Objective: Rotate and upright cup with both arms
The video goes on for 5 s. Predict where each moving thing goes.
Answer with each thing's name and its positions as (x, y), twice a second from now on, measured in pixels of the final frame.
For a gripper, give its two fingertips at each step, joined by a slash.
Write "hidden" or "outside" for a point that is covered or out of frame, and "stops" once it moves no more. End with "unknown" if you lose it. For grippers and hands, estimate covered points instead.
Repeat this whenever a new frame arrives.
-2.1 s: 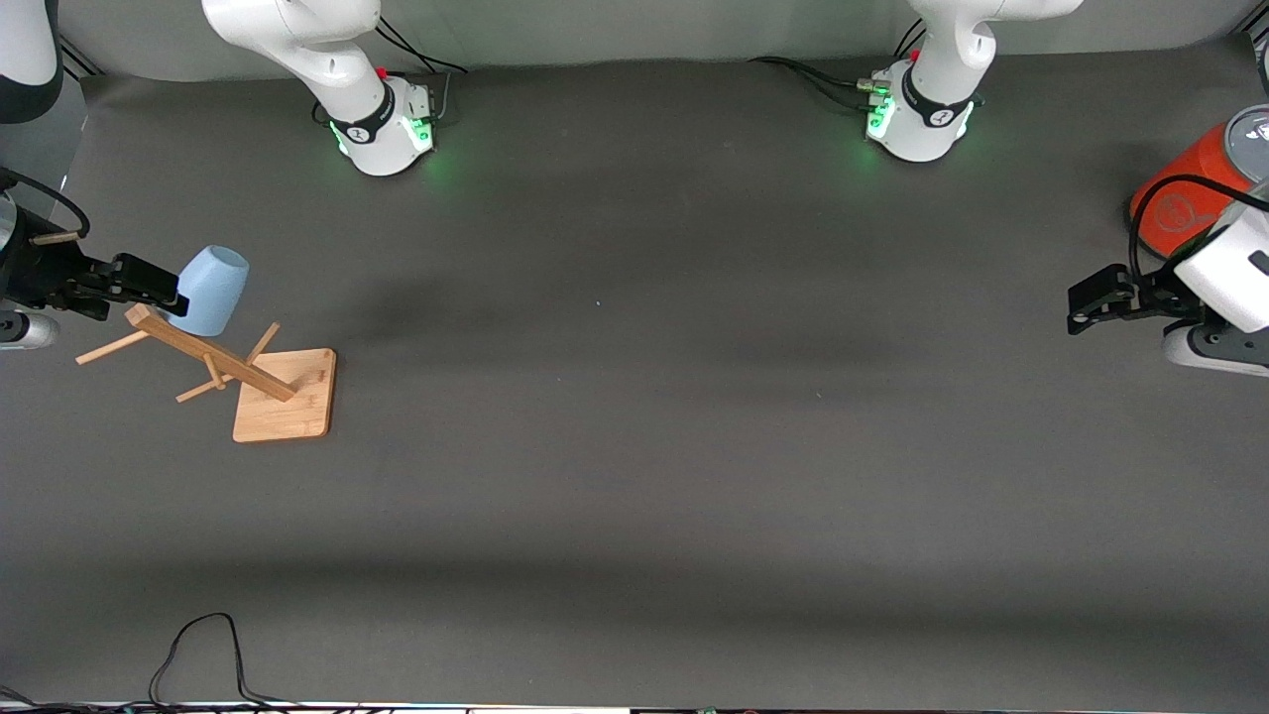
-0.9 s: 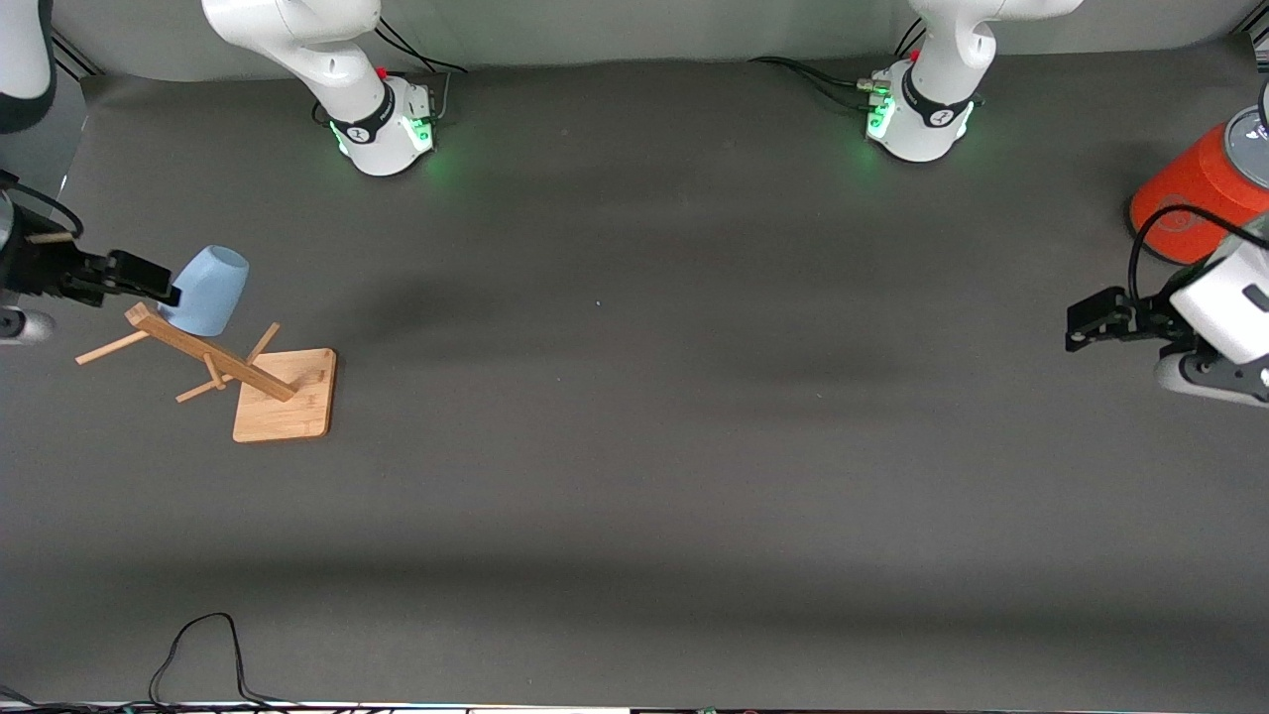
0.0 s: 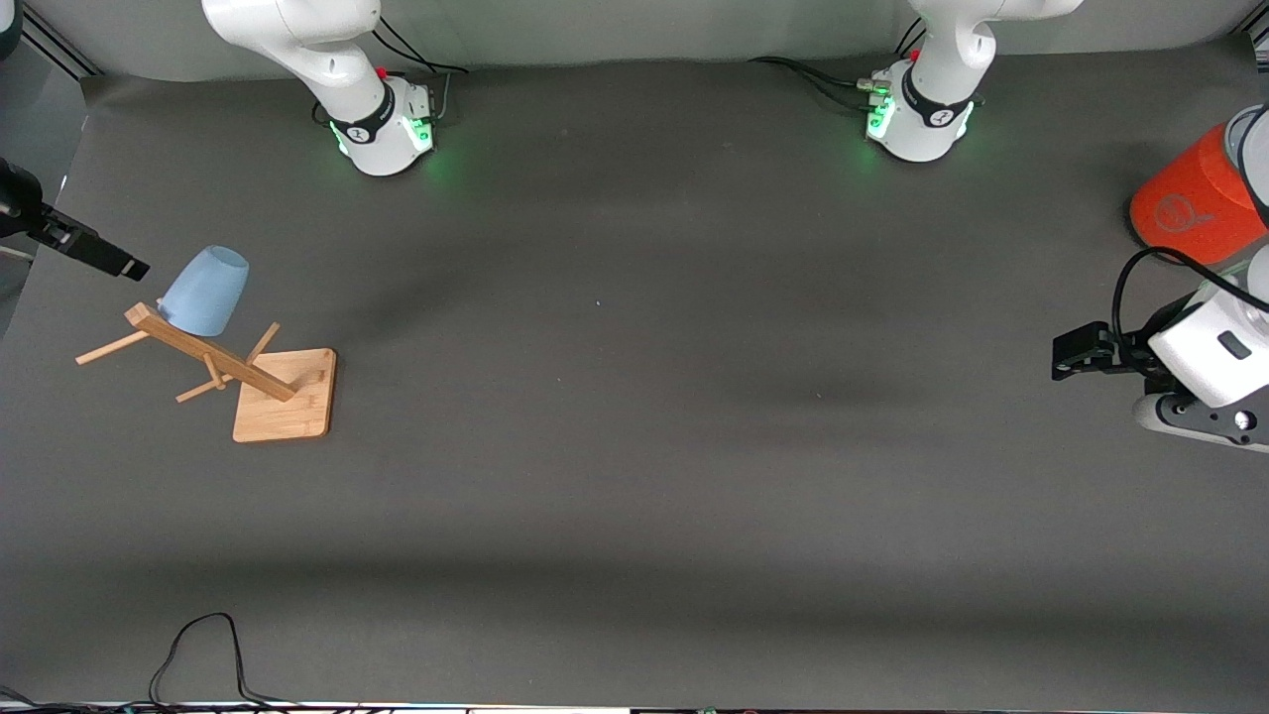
light blue cup: (206, 290) (206, 290) (206, 290) (206, 290) (206, 290) (239, 267) (279, 239) (380, 243) (534, 274) (661, 303) (690, 320)
robot's left gripper: (1058, 372)/(1144, 388) (1059, 374)/(1145, 390) (1057, 375)/(1143, 392) (1055, 376)/(1139, 393) (1050, 379)/(1133, 395) (1052, 380)/(1134, 396) (1053, 380)/(1135, 396) (1053, 380)/(1134, 396) (1053, 380)/(1134, 396) (1052, 380)/(1133, 396) (1039, 379)/(1120, 396)
robot's right gripper: (88, 240)/(142, 272) (127, 253)/(164, 296) (180, 266)/(213, 305) (192, 272)/(223, 309) (199, 278)/(225, 310) (201, 272)/(228, 303) (238, 233)/(266, 268) (388, 199)/(410, 241) (568, 240)/(580, 287) (656, 288)/(659, 330) (688, 307)/(688, 345)

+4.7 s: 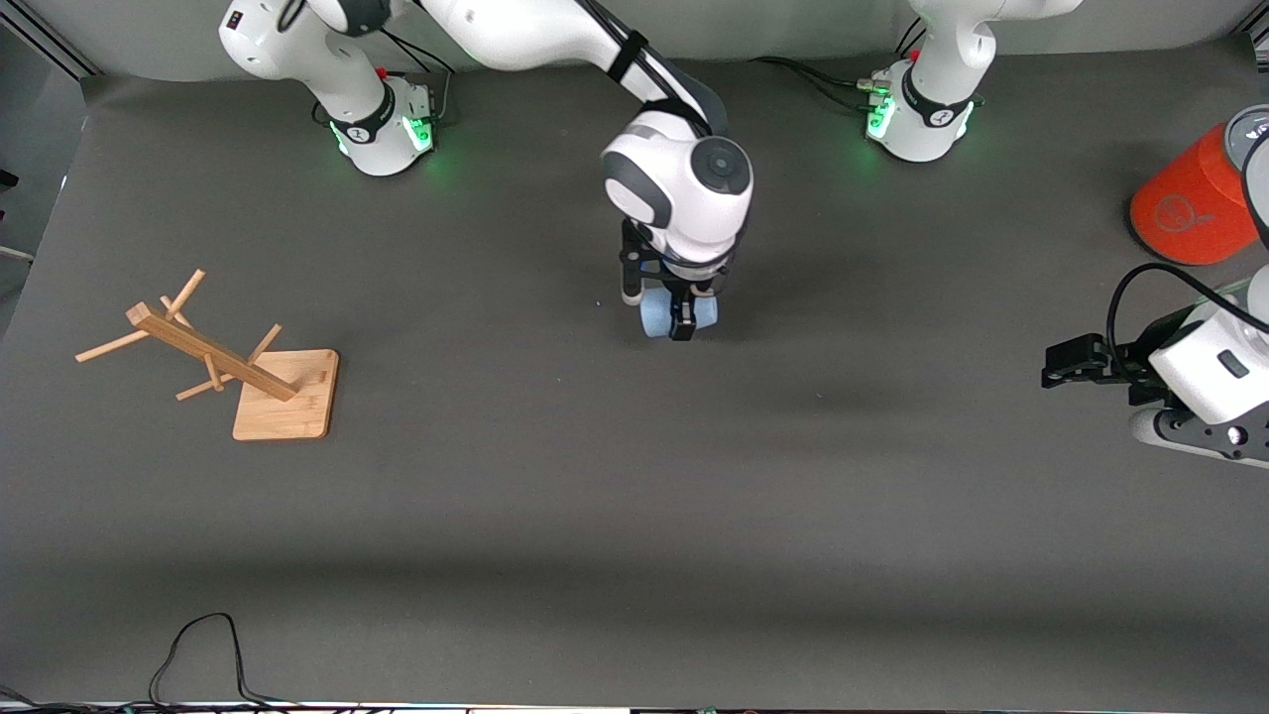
light blue cup: (678, 311) (697, 325) (703, 333) stops
robot's left gripper: (1048, 380)/(1128, 396) (1031, 377)/(1111, 395) (1031, 373)/(1111, 391) (1027, 372)/(1106, 391) (1012, 370)/(1092, 391) (1009, 367)/(1088, 388) (971, 358)/(1050, 380) (839, 327)/(919, 340) (734, 313)/(804, 327) (653, 332)/(699, 352) (660, 353)/(694, 385)
robot's right gripper: (672, 294)/(674, 335) (692, 311)/(691, 348) (699, 314)/(696, 354) (702, 313)/(699, 356) (696, 294)/(694, 340) (633, 259)/(642, 314) (507, 278)/(531, 339) (324, 295)/(369, 350) (173, 289)/(231, 325) (122, 310)/(192, 318) (110, 322)/(184, 320)

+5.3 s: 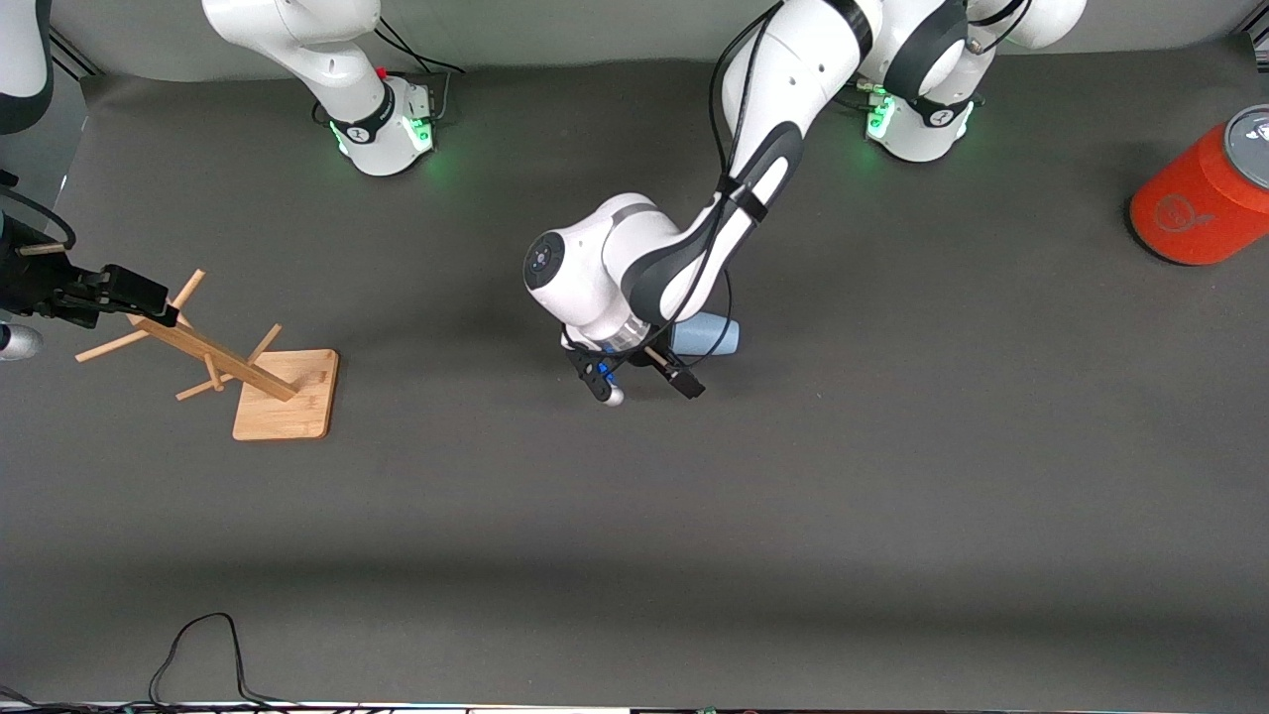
robot's left gripper: (669, 356)/(698, 390) (672, 349)/(697, 383) (675, 345)/(699, 379) (676, 342)/(703, 376) (669, 320)/(697, 352) (676, 312)/(702, 341) (684, 326)/(701, 346) (697, 340)/(699, 343) (719, 334)/(722, 336) (788, 365)/(792, 367) (792, 369)/(798, 371)

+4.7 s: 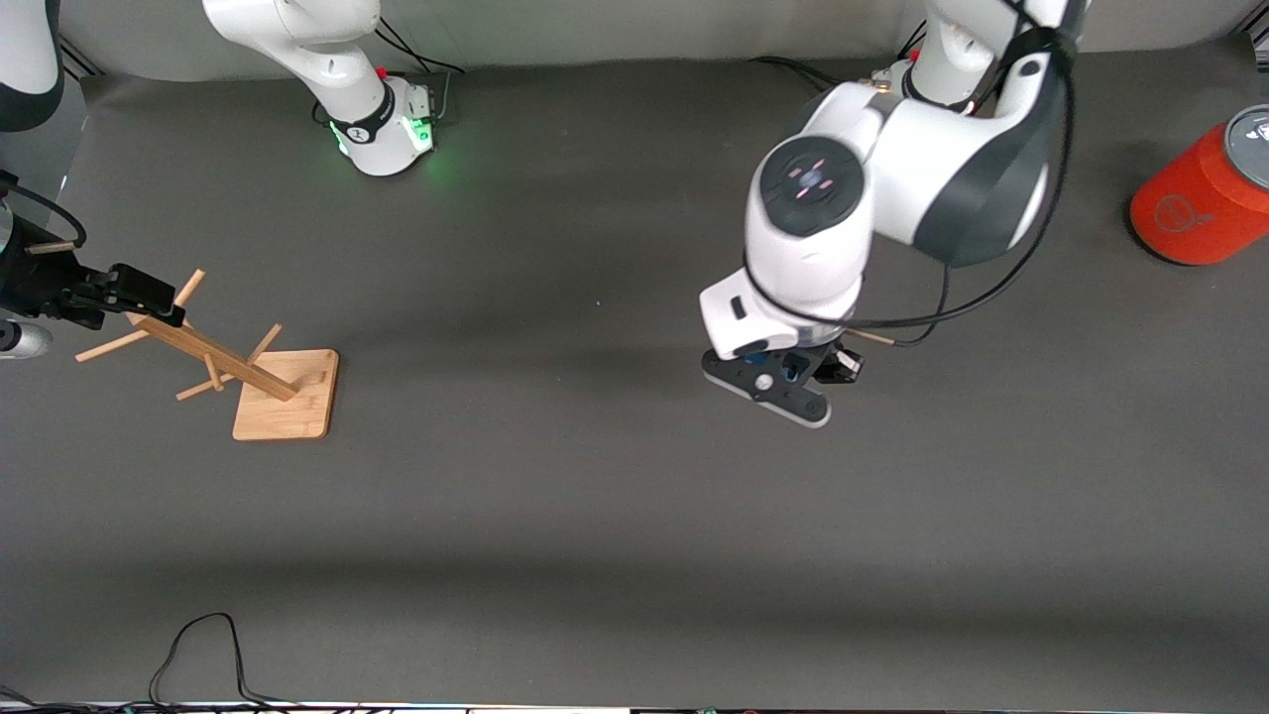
robot's left gripper: (794, 374)/(800, 376) (777, 375)/(782, 376) (726, 382)/(731, 383) (705, 369)/(708, 370) (696, 362)/(701, 363) (689, 359)/(724, 368) (690, 359)/(746, 369) (772, 389)/(839, 399) (939, 414)/(1017, 425) (1048, 364)/(1137, 367) (1069, 332)/(1155, 333)

